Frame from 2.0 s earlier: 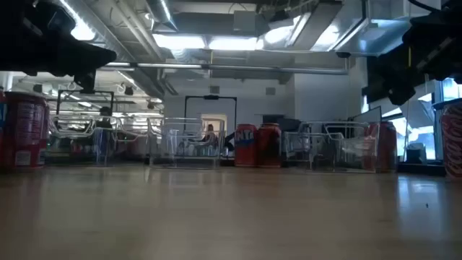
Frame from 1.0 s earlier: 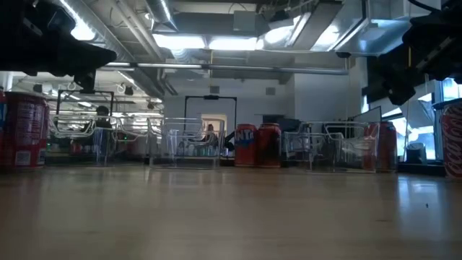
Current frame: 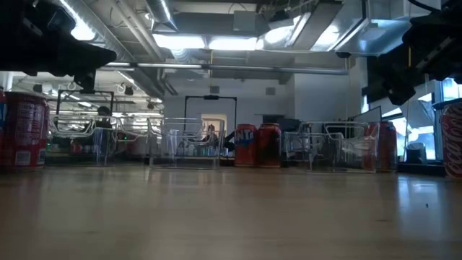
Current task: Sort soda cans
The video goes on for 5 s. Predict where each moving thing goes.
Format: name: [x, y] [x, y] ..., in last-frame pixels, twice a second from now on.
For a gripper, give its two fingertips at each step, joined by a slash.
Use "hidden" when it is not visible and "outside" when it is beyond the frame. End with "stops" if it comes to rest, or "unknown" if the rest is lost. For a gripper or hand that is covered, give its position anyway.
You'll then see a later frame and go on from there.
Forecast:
robot's left gripper: [115, 59]/[115, 59] [115, 59]/[115, 59] [115, 59]/[115, 59] [117, 21]/[117, 21] outside [79, 38]/[79, 38] [64, 53]/[64, 53] [56, 55]/[62, 48] [58, 63]/[63, 58] [59, 68]/[62, 64] [59, 69]/[61, 64]
robot's right gripper: [410, 28]/[372, 72] [403, 31]/[369, 73] [366, 46]/[353, 79] [358, 53]/[353, 81] [357, 55]/[353, 81] [357, 60]/[353, 85] [357, 63]/[353, 87] stops

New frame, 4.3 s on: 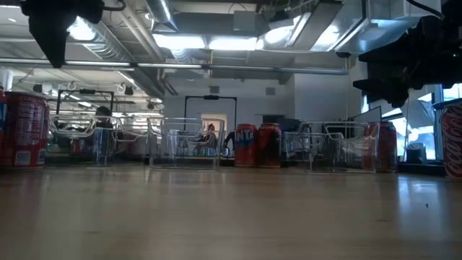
red Coca-Cola can: [25, 131] [25, 131] [25, 131] [25, 131] [25, 131] [29, 131] [31, 131] [62, 103] [97, 75] [119, 76] [126, 89]
robot's left gripper: [60, 68]/[62, 65] [63, 68]/[65, 64] [56, 69]/[65, 63] [25, 89]/[33, 91] [25, 102]/[32, 103] [27, 110]/[30, 114] [27, 112]/[28, 116] [49, 94]/[54, 92] [88, 64]/[97, 55] [107, 66]/[120, 63] [113, 78]/[128, 81]

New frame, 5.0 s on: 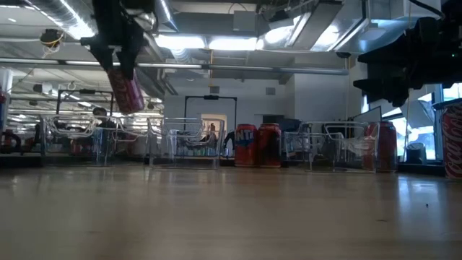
red Coca-Cola can: [126, 89] [126, 107] [127, 125] [127, 140] stops
robot's left gripper: [113, 78]/[128, 81] [117, 107]/[132, 112] [117, 122]/[132, 128] [120, 126]/[135, 132] [116, 122]/[132, 129] [124, 94]/[141, 98] [147, 49]/[161, 45] [164, 37]/[175, 27] [182, 51]/[191, 40] [180, 70]/[187, 62] [182, 70]/[190, 62]
robot's right gripper: [356, 63]/[353, 87] [356, 64]/[353, 86] [356, 64]/[353, 86] [356, 65]/[353, 87] [356, 66]/[353, 88] [356, 66]/[353, 88] [356, 66]/[353, 88] [359, 46]/[353, 72] [348, 34]/[351, 55] [318, 45]/[333, 53] [280, 72]/[296, 76]

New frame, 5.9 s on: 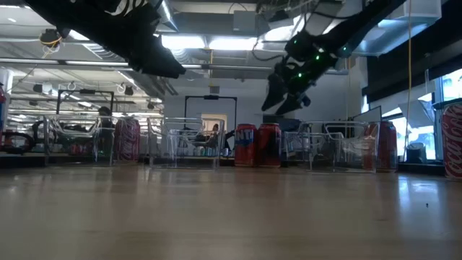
red and black soda can: [269, 145] [269, 145] [270, 144] [268, 132] [256, 106] [235, 101] [214, 117] [202, 133] [199, 135] stops
robot's left gripper: [179, 76]/[185, 73] [179, 75]/[185, 73] [179, 75]/[185, 73] [179, 75]/[185, 72] [179, 76]/[185, 73] [174, 83]/[180, 78] [168, 77]/[170, 68] [168, 76]/[170, 66] [168, 80]/[171, 70] [173, 80]/[175, 70] [196, 83]/[195, 71]
robot's right gripper: [262, 111]/[275, 116] [261, 129]/[274, 133] [261, 133]/[273, 136] [260, 117]/[271, 121] [249, 82]/[257, 90] [230, 74]/[236, 88] [207, 94]/[213, 105] [197, 109]/[204, 118] [190, 104]/[199, 116] [210, 71]/[215, 88] [268, 84]/[268, 99]

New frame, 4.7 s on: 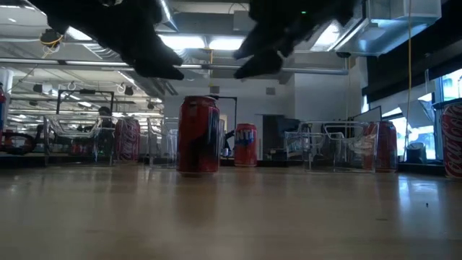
red and black soda can: [199, 135] [199, 135] [199, 135] [199, 135] [199, 135] [199, 129] [186, 87] [151, 68] [133, 96] [125, 118] [121, 134]
robot's left gripper: [185, 77]/[184, 65] [201, 97]/[202, 86] [203, 108]/[207, 98] [204, 102]/[206, 92] [207, 120]/[209, 112] [208, 121]/[210, 115] [191, 71]/[195, 62] [147, 56]/[160, 54] [128, 84]/[144, 86] [119, 107]/[137, 110] [117, 123]/[135, 124]
robot's right gripper: [237, 57]/[238, 77] [274, 89]/[272, 106] [276, 93]/[274, 107] stops

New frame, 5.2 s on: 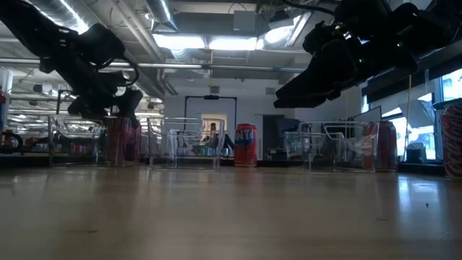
red Coca-Cola can: [461, 139] [461, 139] [461, 139] [461, 139] [461, 139] [461, 139] [461, 139] [458, 139] [411, 128] [340, 119] [284, 118]
robot's left gripper: [118, 127]/[136, 126] [120, 115]/[141, 115] [158, 67]/[168, 57] [164, 76]/[168, 66] [164, 74]/[169, 63] [164, 74]/[169, 64] [164, 74]/[169, 64] [163, 77]/[167, 67] [164, 76]/[168, 66] [166, 72]/[168, 60] [174, 83]/[175, 70]
robot's right gripper: [275, 96]/[274, 106] [275, 96]/[274, 106] [273, 92]/[275, 106] [317, 65]/[329, 69] [385, 77]/[404, 76] [427, 106]/[439, 98] outside outside [426, 107]/[434, 108] [348, 85]/[355, 99] [288, 98]/[290, 108]

